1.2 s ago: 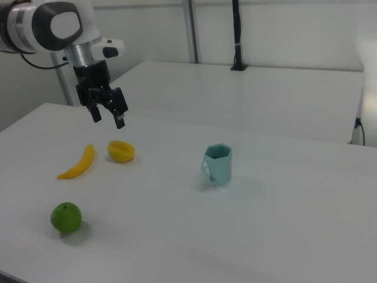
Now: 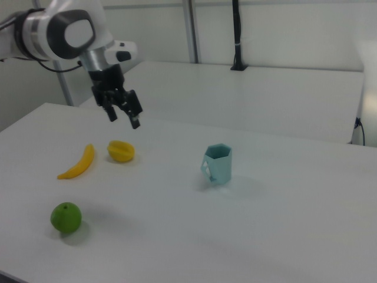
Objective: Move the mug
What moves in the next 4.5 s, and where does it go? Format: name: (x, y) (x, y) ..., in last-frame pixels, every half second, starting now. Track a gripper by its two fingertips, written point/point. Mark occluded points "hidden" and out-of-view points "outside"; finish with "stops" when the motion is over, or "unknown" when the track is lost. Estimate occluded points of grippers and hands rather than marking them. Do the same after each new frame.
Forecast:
light blue hexagonal mug: (217, 164) (217, 164) (217, 163) (217, 162) (211, 162) (186, 169) (161, 175) (143, 180) stops
gripper: (136, 127)/(116, 121) (189, 149)/(170, 140) (207, 175)/(189, 166) (211, 176)/(202, 172) (205, 173)/(200, 171) (152, 172)/(147, 170) (134, 189)/(129, 187) (138, 198)/(122, 192) (127, 160)/(107, 155) (116, 128)/(96, 124)

